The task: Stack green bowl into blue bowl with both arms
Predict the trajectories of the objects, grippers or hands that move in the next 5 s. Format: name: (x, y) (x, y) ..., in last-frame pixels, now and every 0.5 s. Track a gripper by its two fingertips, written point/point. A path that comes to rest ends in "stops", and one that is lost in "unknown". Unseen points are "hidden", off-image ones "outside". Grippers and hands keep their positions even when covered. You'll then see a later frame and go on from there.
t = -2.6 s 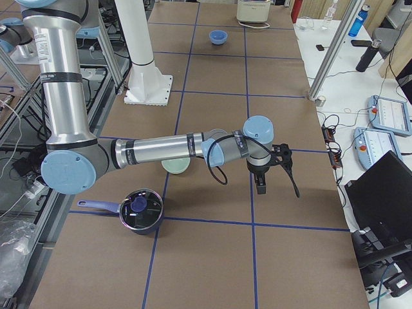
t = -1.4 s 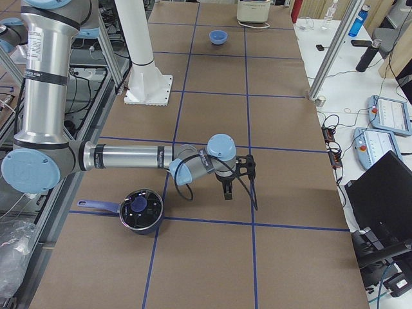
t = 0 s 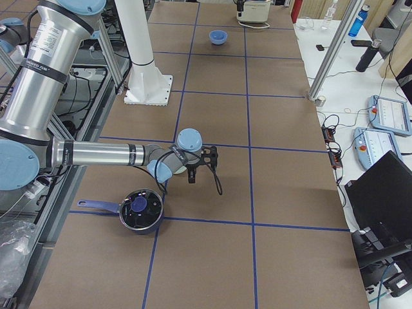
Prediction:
blue bowl: (218, 37) (218, 37) (218, 37) (218, 37) (218, 37) (218, 37) (220, 38) (226, 41) (230, 47) (231, 55) (231, 60)
robot's left gripper: (239, 13)/(237, 18) (236, 15)/(234, 19) (231, 23)/(228, 28) (226, 29)/(223, 33) (221, 32)/(219, 37) (220, 34)/(218, 37) (219, 36)/(219, 37) (223, 38)/(223, 38) (231, 42)/(231, 42) (228, 53)/(228, 53) (228, 57)/(228, 58)
robot's right gripper: (193, 159)/(193, 178) (182, 161)/(181, 180) (179, 161)/(179, 179) (179, 160)/(179, 178) (179, 160)/(179, 178) (179, 160)/(180, 178) (179, 160)/(180, 178) (179, 160)/(179, 178) (179, 161)/(179, 179) (179, 164)/(180, 181) (179, 165)/(179, 174)

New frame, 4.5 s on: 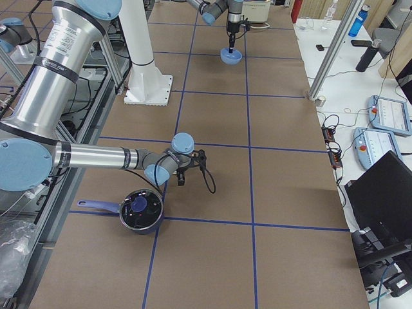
blue bowl: (231, 56) (231, 60) (230, 64) (228, 72) (226, 79) (224, 86) (223, 87) (221, 88) hidden hidden hidden
robot's left gripper: (228, 54)/(228, 54) (228, 58)/(228, 58) (226, 62)/(226, 62) (222, 73)/(222, 73) (221, 81)/(221, 81) (220, 82)/(220, 82) (219, 82)/(219, 82) (218, 83)/(218, 84) (221, 74)/(221, 79) (235, 40)/(234, 44) (238, 15)/(235, 20)
robot's right gripper: (179, 164)/(180, 181) (179, 165)/(179, 174) (180, 166)/(180, 166) (188, 156)/(188, 157) (200, 146)/(200, 147) (204, 143)/(204, 144) (205, 143)/(205, 144) (205, 143)/(205, 144) (212, 136)/(212, 137) (225, 108)/(225, 108) (224, 92)/(224, 93)

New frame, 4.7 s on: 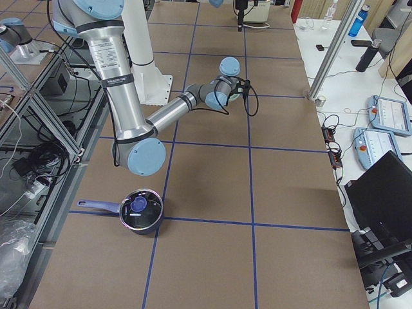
green bowl: (229, 93) (226, 89) (223, 84) (222, 85) (222, 86) (221, 86) (221, 86) (221, 86) (221, 86) hidden hidden
robot's left gripper: (238, 29)/(237, 33) (237, 11)/(234, 15) (237, 3)/(233, 8) (237, 2)/(233, 7) (237, 1)/(234, 5) outside/(235, 0) outside stops
robot's right gripper: (226, 100)/(226, 101) (222, 91)/(222, 91) (220, 89)/(220, 89) (222, 91)/(222, 91) (222, 90)/(222, 91) (220, 90)/(220, 91) (220, 91)/(220, 92) (220, 92)/(220, 92) (221, 84)/(220, 91) (223, 80)/(222, 93) (238, 81)/(236, 96)

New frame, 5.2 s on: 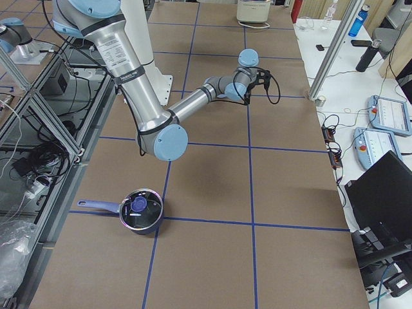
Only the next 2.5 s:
robot's right gripper: (248, 88)/(247, 103) (265, 119)/(267, 136) (269, 156)/(273, 175) (261, 178)/(265, 199) (257, 178)/(262, 199) (256, 175)/(261, 197)

